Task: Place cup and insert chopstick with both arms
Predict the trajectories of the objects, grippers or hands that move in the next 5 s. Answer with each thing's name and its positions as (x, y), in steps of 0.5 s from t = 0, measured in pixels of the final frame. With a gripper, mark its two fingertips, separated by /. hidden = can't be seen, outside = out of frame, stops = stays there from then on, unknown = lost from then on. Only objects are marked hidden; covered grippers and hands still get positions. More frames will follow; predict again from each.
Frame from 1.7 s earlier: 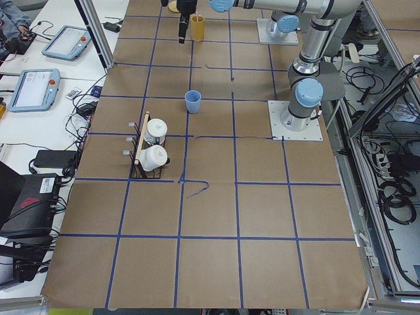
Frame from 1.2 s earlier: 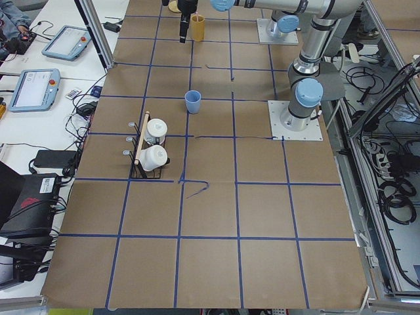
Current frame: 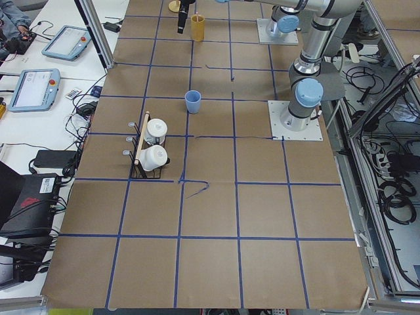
robot's left gripper: (180, 34)/(182, 21) (182, 35)/(184, 22) (186, 39)/(187, 26) (188, 38)/(189, 25) (188, 42)/(189, 29) (188, 51)/(190, 38) (188, 87)/(190, 73) (190, 103)/(191, 89) (191, 110)/(191, 98) (193, 111)/(192, 101) (194, 106)/(194, 105)
robot's right gripper: outside outside outside outside outside outside outside outside (188, 2)/outside (193, 13)/(205, 9) (195, 19)/(207, 15)

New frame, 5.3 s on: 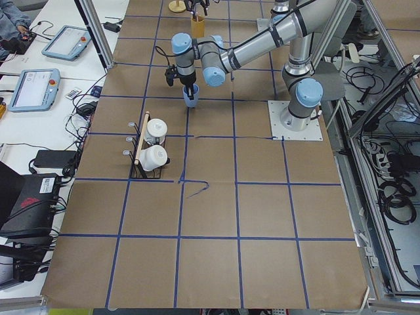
light blue cup: (191, 96) (185, 74) (180, 64) (178, 62) (175, 60) stops
pink chopstick: (197, 24) hidden hidden hidden hidden hidden hidden hidden hidden (179, 36) (180, 42)
robot's left gripper: (192, 100)/(192, 99) (187, 75)/(187, 74) (179, 66)/(178, 65) (175, 61)/(175, 61) (177, 62)/(177, 61) (178, 59)/(176, 51) (174, 65)/(174, 52) (181, 58)/(182, 45) (187, 58)/(189, 45) stops
robot's right gripper: (195, 19)/(206, 16) (195, 20)/(203, 18) (197, 19)/(198, 18) (194, 12)/(195, 12) outside outside outside outside (178, 12)/(180, 13) (179, 19)/(181, 19) (178, 22)/(180, 23)

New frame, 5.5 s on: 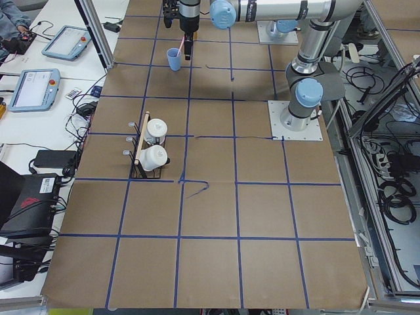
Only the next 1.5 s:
robot's right gripper: (170, 20)/(185, 21) (166, 9)/(183, 12) (173, 2)/(188, 4) outside

